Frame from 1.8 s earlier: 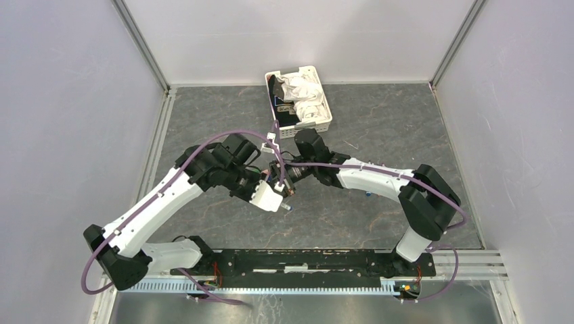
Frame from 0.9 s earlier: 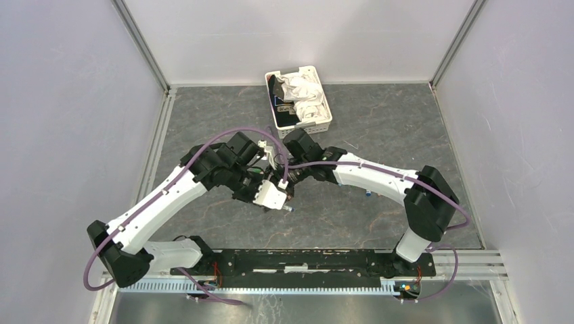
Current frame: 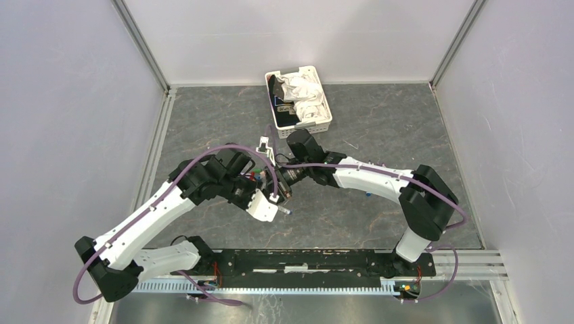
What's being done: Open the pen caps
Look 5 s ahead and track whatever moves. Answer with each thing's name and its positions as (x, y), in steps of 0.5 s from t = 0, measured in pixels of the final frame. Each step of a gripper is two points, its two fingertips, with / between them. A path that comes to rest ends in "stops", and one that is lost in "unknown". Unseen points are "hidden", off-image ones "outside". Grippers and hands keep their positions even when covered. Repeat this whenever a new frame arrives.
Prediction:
white pen with blue tip: (273, 204) (272, 202) (269, 198) (268, 198) (271, 200) (271, 202) (267, 201) (269, 203) (292, 222) (292, 220) (276, 206)
robot's left gripper: (261, 196)/(259, 199) (261, 194)/(260, 197) (259, 191)/(258, 194) (261, 191)/(259, 194) (262, 190)/(261, 193) (260, 190)/(257, 194) (257, 190)/(256, 192) (252, 189)/(251, 191) (219, 165)/(219, 167) (257, 182)/(248, 196) (266, 191)/(259, 205)
robot's right gripper: (260, 211)/(260, 209) (263, 206)/(268, 198) (273, 178)/(284, 166) (267, 198)/(269, 187) (260, 206)/(260, 202) (257, 205)/(257, 204) (254, 205)/(254, 205) (249, 204)/(249, 204) (288, 227)/(289, 227) (277, 217)/(277, 217) (262, 208)/(263, 208)

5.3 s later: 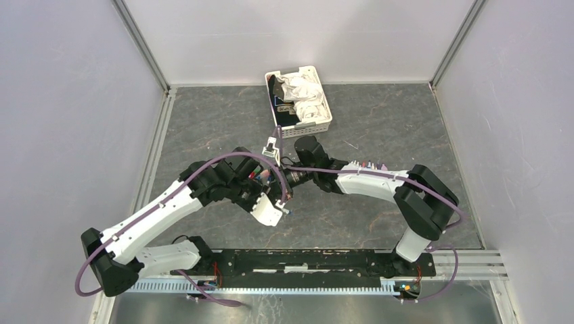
white pen with blue tip: (273, 203) hidden (274, 192) (277, 200) hidden hidden hidden hidden hidden (283, 202) hidden
robot's left gripper: (263, 196)/(261, 199) (257, 191)/(256, 192) (258, 180)/(257, 182) (266, 188)/(265, 189) (260, 189)/(259, 191) (253, 183)/(252, 185) (254, 168)/(253, 169) (263, 186)/(262, 187) (264, 187)/(261, 192) (270, 186)/(261, 203) (270, 191)/(269, 194)
robot's right gripper: (260, 208)/(260, 207) (254, 204)/(254, 204) (264, 197)/(264, 196) (268, 202)/(268, 201) (259, 203)/(260, 202) (256, 198)/(256, 197) (295, 213)/(296, 213) (279, 195)/(283, 190) (265, 199)/(265, 199) (271, 202)/(271, 202) (269, 202)/(269, 202)

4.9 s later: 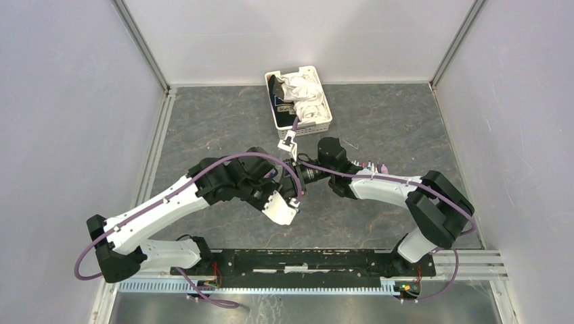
white pen with blue tip: hidden hidden hidden (294, 199) (294, 200) (285, 195) hidden hidden hidden (305, 209) hidden
robot's left gripper: (271, 190)/(268, 196) (267, 191)/(266, 193) (257, 187)/(256, 189) (255, 167)/(254, 169) (265, 167)/(257, 183) (274, 178)/(267, 192) (267, 184)/(266, 185) (258, 180)/(258, 180) (261, 169)/(261, 170) (254, 165)/(254, 165) (269, 171)/(269, 172)
robot's right gripper: (269, 201)/(269, 201) (265, 203)/(264, 201) (256, 198)/(256, 198) (279, 192)/(279, 191) (288, 202)/(288, 201) (270, 192)/(271, 192) (264, 195)/(265, 194) (254, 193)/(254, 193) (287, 194)/(287, 193) (300, 213)/(301, 212) (333, 182)/(335, 182)

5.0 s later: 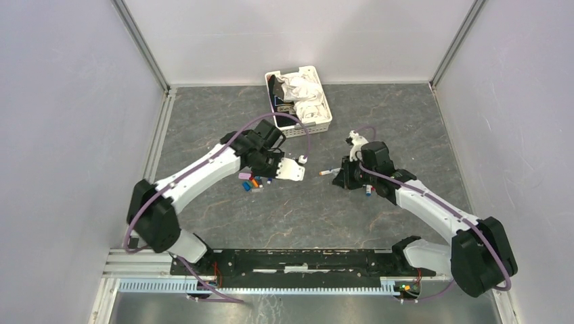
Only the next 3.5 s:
robot's left gripper: (269, 171)/(269, 172) (267, 173)/(267, 183) (269, 158)/(272, 181) (251, 117)/(265, 140) (210, 111)/(233, 125) (206, 138)/(229, 144) (208, 146)/(230, 149) (209, 156)/(231, 159)
robot's right gripper: (334, 182)/(335, 181) (349, 176)/(351, 176) (348, 173)/(351, 173) (345, 170)/(353, 170) (355, 149)/(382, 149) (399, 172)/(425, 177) (399, 165)/(425, 172) (392, 152)/(419, 156)

